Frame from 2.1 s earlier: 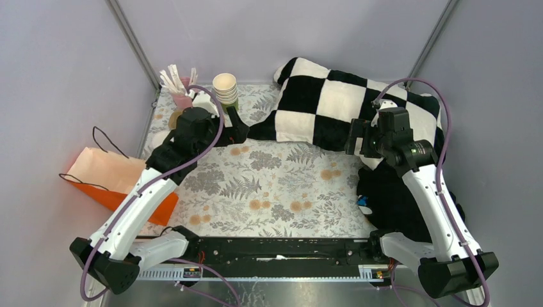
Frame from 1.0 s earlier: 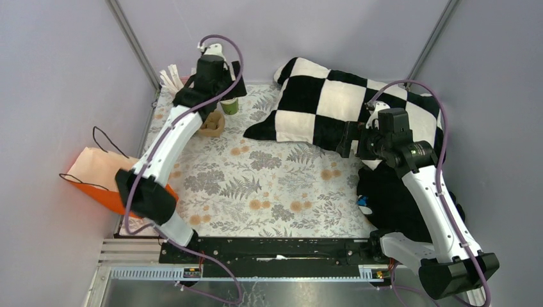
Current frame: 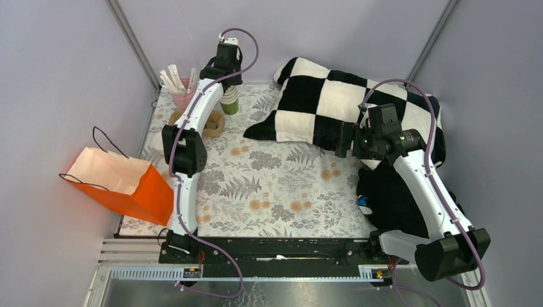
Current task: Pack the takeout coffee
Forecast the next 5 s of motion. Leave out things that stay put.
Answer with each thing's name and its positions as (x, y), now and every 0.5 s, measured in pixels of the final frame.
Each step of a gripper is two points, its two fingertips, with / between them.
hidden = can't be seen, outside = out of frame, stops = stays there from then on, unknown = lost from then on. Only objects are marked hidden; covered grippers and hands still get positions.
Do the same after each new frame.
green paper cup: hidden hidden hidden (231, 81) hidden hidden hidden hidden (293, 178) stops
robot's left gripper: (230, 79)/(236, 79) (234, 81)/(235, 81) (233, 79)/(233, 79) (233, 70)/(233, 70) (240, 77)/(240, 77) (296, 174)/(296, 174) (306, 179)/(306, 179) (268, 154)/(290, 162) (179, 136)/(201, 129) (175, 136)/(186, 135) (168, 139)/(176, 138)
robot's right gripper: (336, 153)/(360, 155) (335, 154)/(360, 156) (335, 154)/(359, 155) (335, 153)/(359, 155) (333, 152)/(357, 153) (342, 161)/(366, 162) (348, 165)/(373, 166) (345, 165)/(370, 167) (329, 172)/(354, 168) (323, 177)/(346, 166) (323, 176)/(346, 166)

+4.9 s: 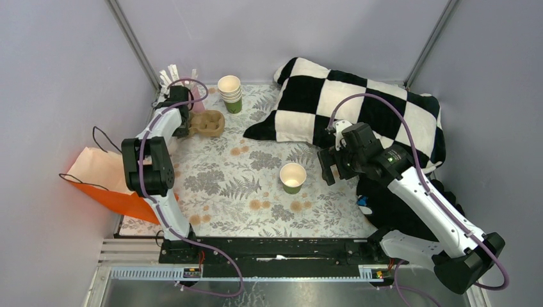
white cup lid: hidden hidden hidden hidden hidden hidden hidden (166, 136) (194, 126) (271, 128) (290, 126)
robot's left gripper: (168, 138)/(177, 137) (169, 138)/(174, 138) (170, 140)/(173, 140) (169, 137)/(173, 137) (169, 137)/(172, 137) (170, 138)/(172, 138) (172, 139)/(172, 139) (171, 134)/(171, 134) (195, 118)/(195, 118) (275, 123)/(275, 123) (285, 120)/(285, 120)
robot's right gripper: (323, 176)/(346, 166) (323, 177)/(346, 166) (323, 176)/(346, 166) (323, 176)/(346, 166) (323, 176)/(346, 166) (323, 176)/(346, 166) (323, 176)/(346, 166) (323, 177)/(346, 166) (316, 170)/(339, 161) (289, 141)/(306, 139) (288, 130)/(301, 130)

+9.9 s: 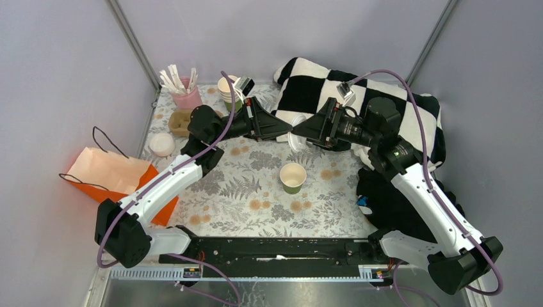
white cup lid: (298, 134) (294, 129) (292, 126) (292, 127) (293, 127) (293, 127) (293, 129) (293, 130) (293, 131) (298, 141) (297, 159)
robot's left gripper: (293, 127)/(293, 126) (290, 123)/(290, 123) (288, 121)/(288, 121) (288, 121)/(288, 121) (289, 121)/(289, 121) (289, 121)/(289, 121) (289, 122)/(289, 122) (289, 122)/(289, 122) (290, 124)/(289, 123) (260, 131)/(266, 120) (247, 155)/(262, 146)
robot's right gripper: (292, 129)/(299, 134) (293, 128)/(303, 133) (293, 126)/(302, 130) (291, 128)/(301, 131) (291, 131)/(303, 131) (288, 130)/(300, 128) (287, 130)/(300, 128) (287, 130)/(299, 129) (288, 130)/(300, 129) (290, 136)/(306, 137) (282, 163)/(304, 157)

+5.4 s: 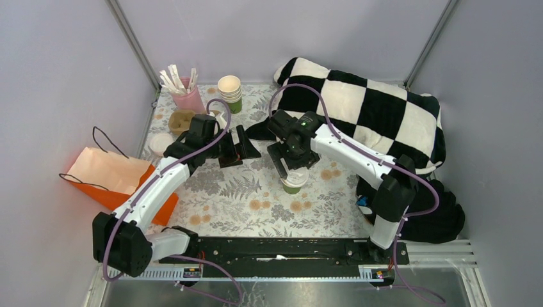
robot's left gripper: (243, 161)/(260, 155) (240, 163)/(257, 156) (265, 173)/(281, 167) (277, 168)/(293, 163) (282, 168)/(295, 163) (283, 167)/(295, 162) (283, 168)/(294, 164) (283, 169)/(292, 166) (283, 170)/(288, 169) (281, 172)/(288, 171) (273, 173)/(279, 171)
robot's right gripper: (285, 177)/(307, 167) (283, 175)/(306, 165) (303, 162)/(325, 164) (303, 174)/(318, 182) (299, 177)/(311, 186) (298, 173)/(308, 182) stops

